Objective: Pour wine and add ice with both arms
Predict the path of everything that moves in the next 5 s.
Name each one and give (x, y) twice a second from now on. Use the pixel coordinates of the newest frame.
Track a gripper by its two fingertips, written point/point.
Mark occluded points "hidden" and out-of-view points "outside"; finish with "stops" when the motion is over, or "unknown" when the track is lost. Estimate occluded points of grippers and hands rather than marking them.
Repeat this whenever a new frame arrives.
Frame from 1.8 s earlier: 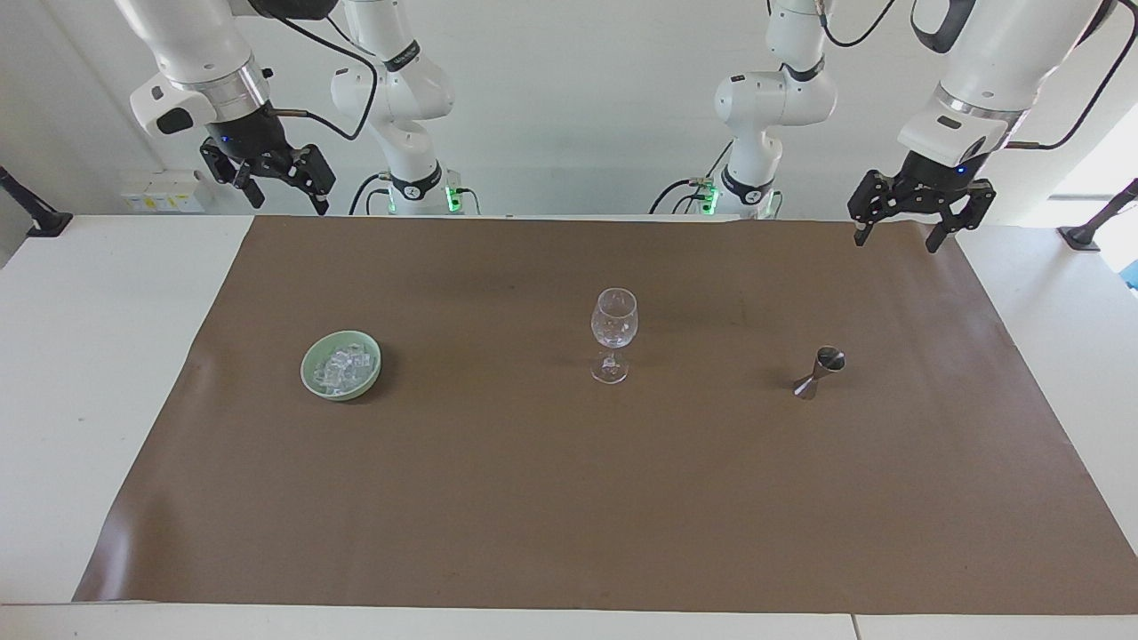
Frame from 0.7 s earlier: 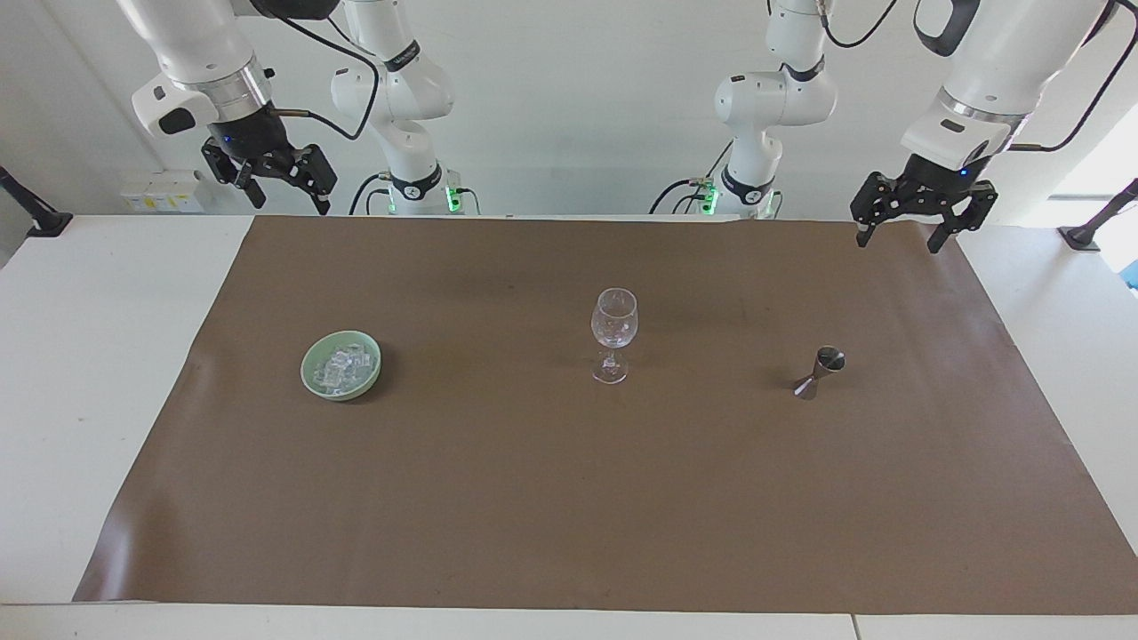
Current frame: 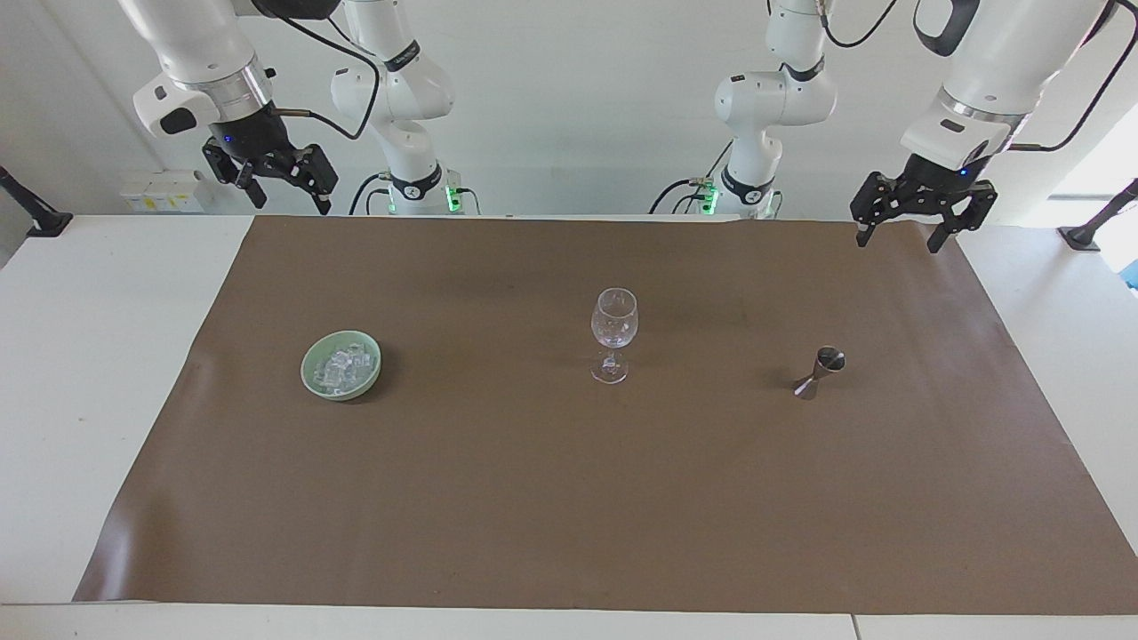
robot's left gripper: (865, 242)/(931, 247) (865, 242)/(931, 247) (865, 242)/(931, 247) (865, 242)/(931, 247) (855, 240)/(920, 245) (855, 240)/(919, 242) (862, 266)/(919, 263) (881, 326)/(914, 306) (882, 365)/(896, 338) (898, 371)/(896, 338) (905, 383)/(896, 347)

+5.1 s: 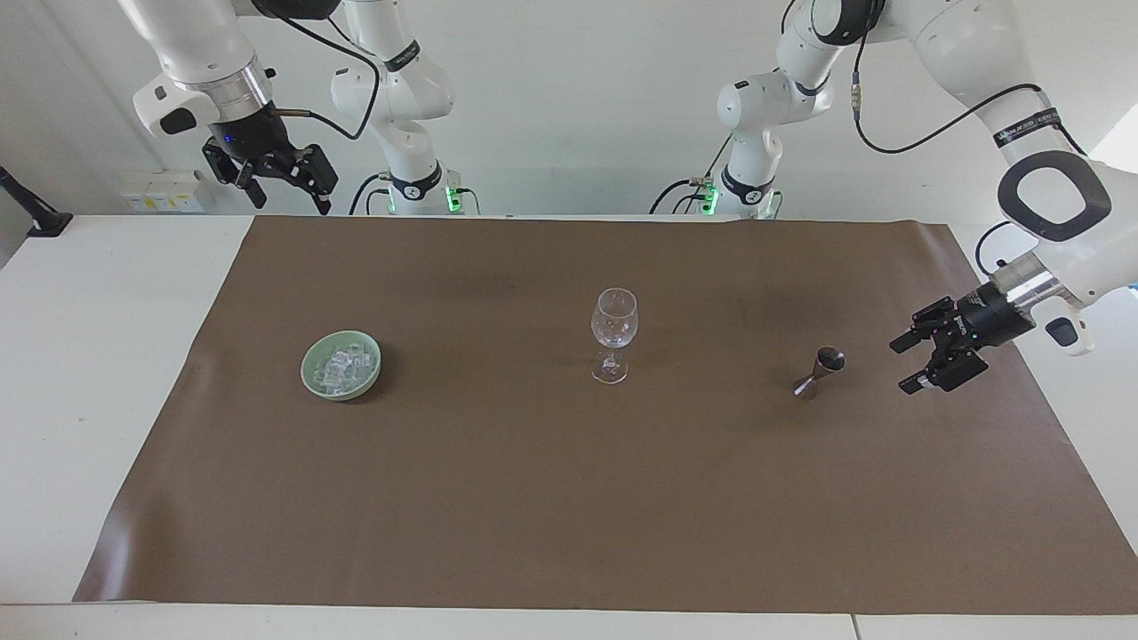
robot's left gripper: (906, 387)/(896, 350) (903, 394)/(889, 356) (894, 397)/(879, 358) (877, 400)/(862, 359) (858, 402)/(841, 361) (840, 396)/(822, 357) (834, 393)/(815, 355) (835, 394)/(815, 356) (830, 394)/(810, 355) stops

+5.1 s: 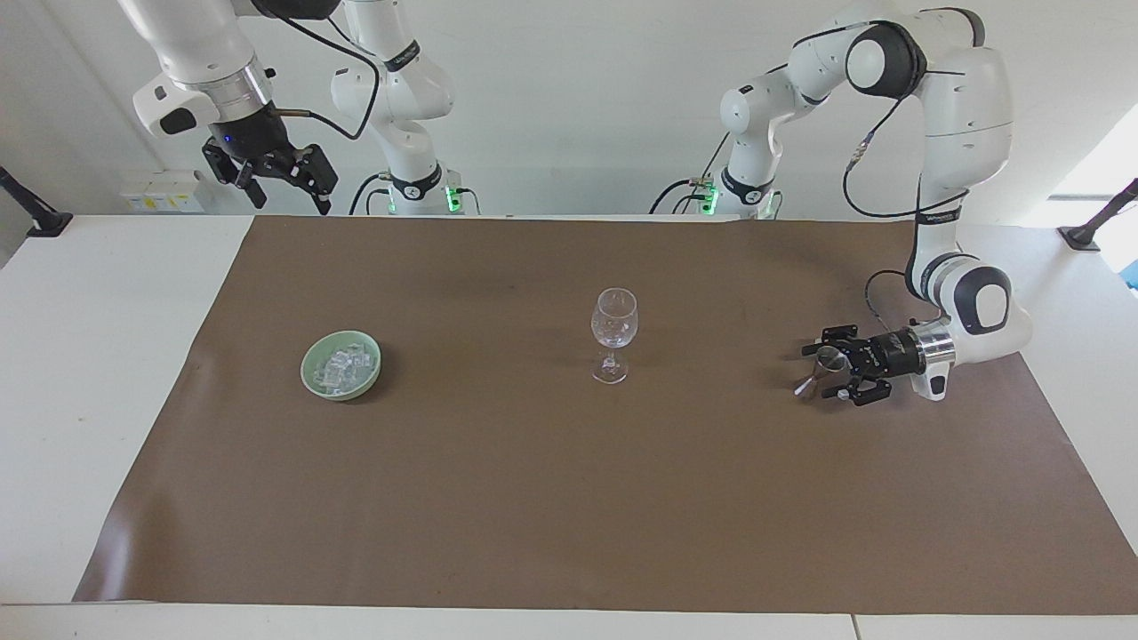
steel jigger: (818, 372) (818, 372) (813, 363) (808, 358) (809, 354) (819, 350) (826, 346) (841, 333) (848, 305) (843, 291) (848, 276)
robot's left gripper: (825, 394)/(806, 355) (820, 392)/(801, 353) (805, 379)/(798, 364) (801, 371)/(796, 362) (801, 367)/(797, 357) (811, 363)/(807, 354) (816, 362)/(812, 353) (832, 348)/(828, 337) (836, 316)/(831, 305) (829, 304)/(825, 293) (836, 290)/(832, 278)

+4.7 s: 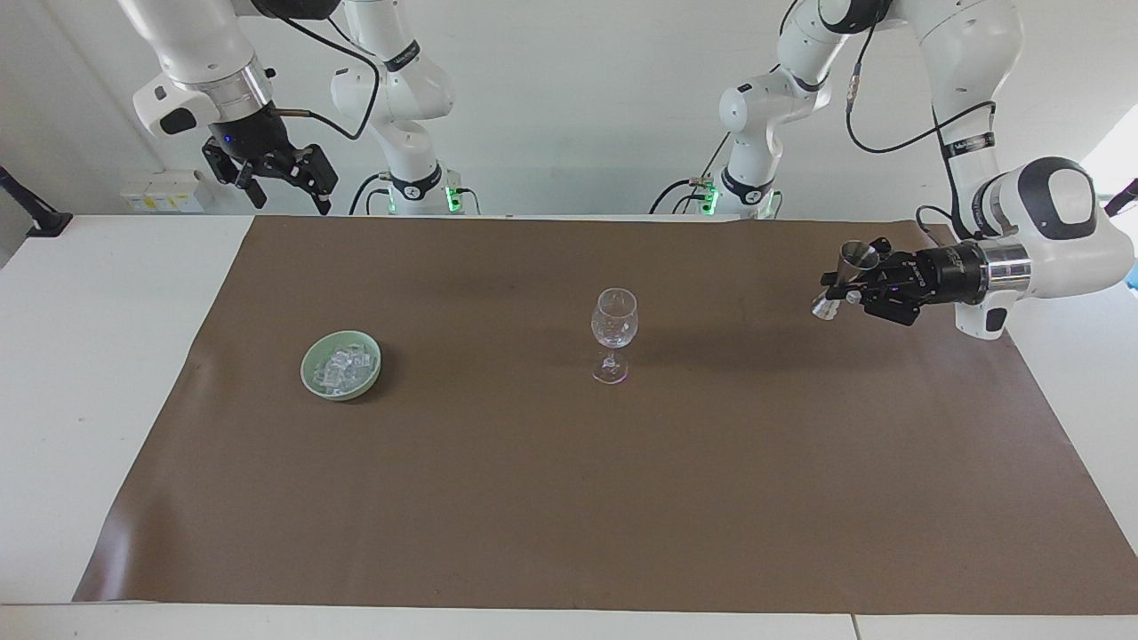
steel jigger: (845, 279) (852, 272) (853, 266) (826, 263) (767, 267) (723, 279) (693, 285) (678, 290) (669, 302) (664, 306) (662, 309)
robot's left gripper: (831, 293)/(826, 282) (838, 285)/(833, 274) (844, 280)/(839, 269) (812, 274)/(809, 263) (754, 282)/(753, 271) (712, 299)/(711, 287) (683, 300)/(682, 289) (670, 308)/(669, 298) (666, 319)/(666, 310) (661, 325)/(661, 317) (659, 326)/(661, 317)

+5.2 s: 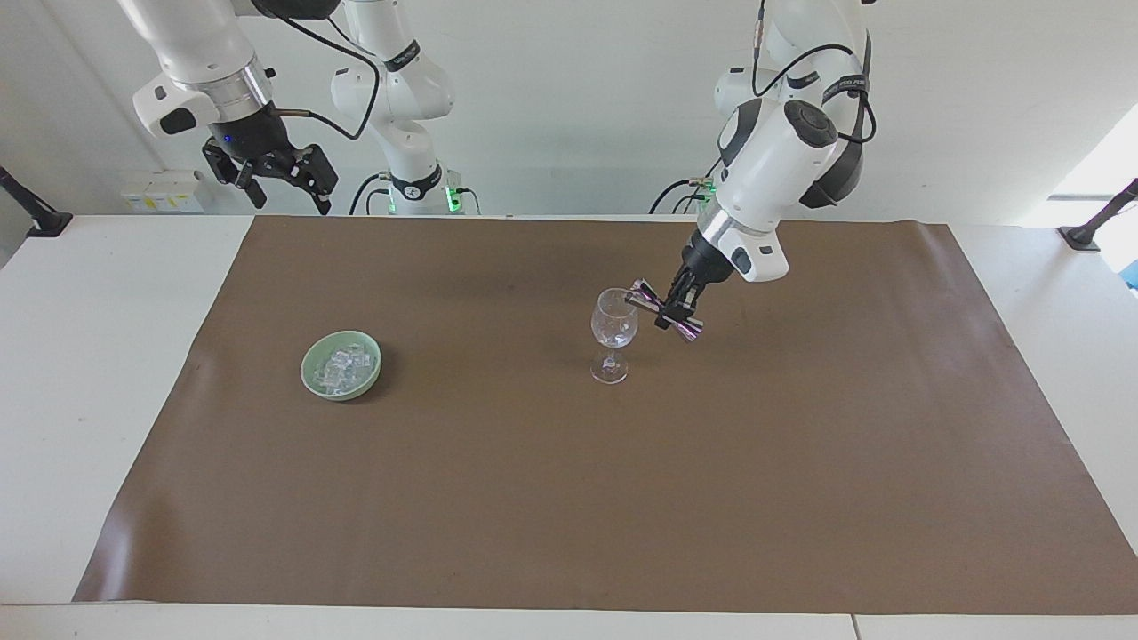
steel jigger: (663, 309) (656, 311) (656, 312) (656, 310) (658, 307) (662, 303) (685, 304) (723, 315) (754, 325) (788, 319) (793, 314)
robot's left gripper: (661, 326)/(663, 318) (655, 327)/(658, 320) (653, 328)/(656, 321) (661, 328)/(665, 321) (659, 324)/(663, 317) (661, 319)/(665, 312) (680, 319)/(682, 311) (722, 333)/(720, 324) (753, 344)/(748, 335) (786, 337)/(780, 327) (790, 333)/(784, 323)
robot's right gripper: (263, 203)/(323, 210) (263, 203)/(323, 210) (263, 203)/(323, 210) (263, 203)/(323, 210) (263, 203)/(323, 210) (263, 203)/(323, 210) (263, 203)/(323, 210) (263, 203)/(323, 210) (278, 214)/(339, 217) (288, 253)/(350, 247) (309, 266)/(367, 250)

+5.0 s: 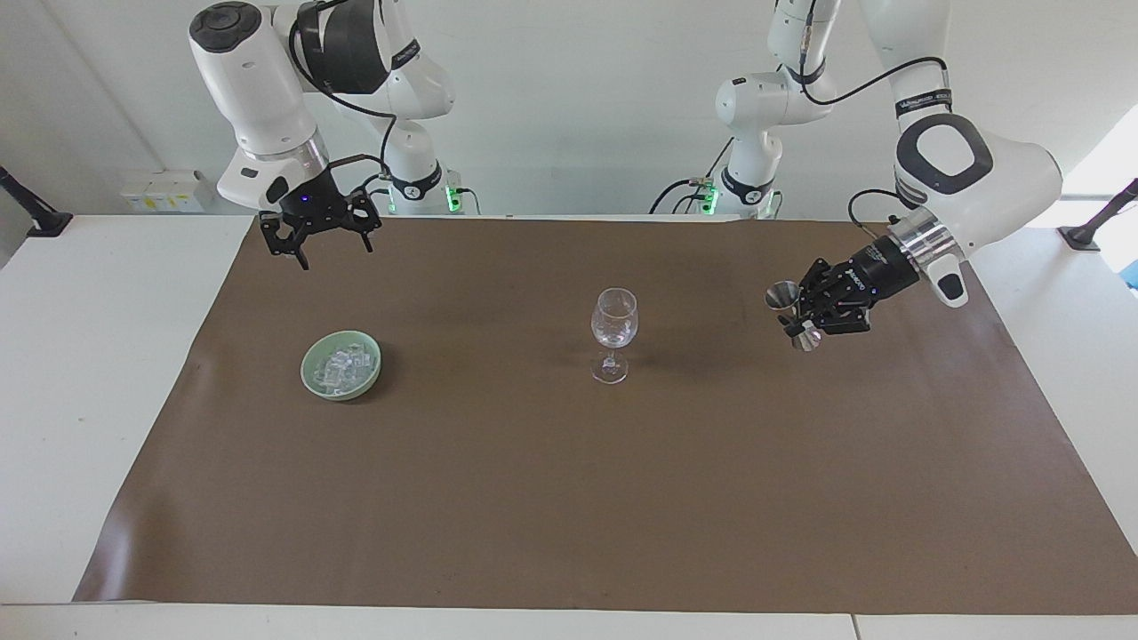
steel jigger: (793, 315) (798, 308) (800, 306) (802, 312) (816, 336) (839, 360) (855, 373) (855, 380) (850, 382) (844, 381) (841, 380)
clear ice cube: (341, 359) (341, 359) (341, 359) (341, 359) (341, 359) (341, 359) (341, 359) (342, 360) (340, 359) (347, 339) (381, 296)
robot's left gripper: (790, 333)/(784, 323) (793, 327)/(787, 317) (795, 326)/(789, 316) (789, 322)/(784, 313) (812, 356)/(806, 346) (834, 374)/(829, 364) (850, 391)/(845, 381) (849, 396)/(844, 385) (844, 398)/(839, 388) (835, 396)/(830, 385) (834, 399)/(827, 383)
robot's right gripper: (308, 265)/(366, 249) (324, 290)/(378, 271) (336, 327)/(385, 304) (326, 349)/(373, 324) (320, 364)/(366, 338) (328, 364)/(360, 346) (326, 365)/(353, 351) (335, 362)/(346, 356) (333, 361)/(344, 355) (334, 340)/(346, 335) (374, 288)/(388, 285)

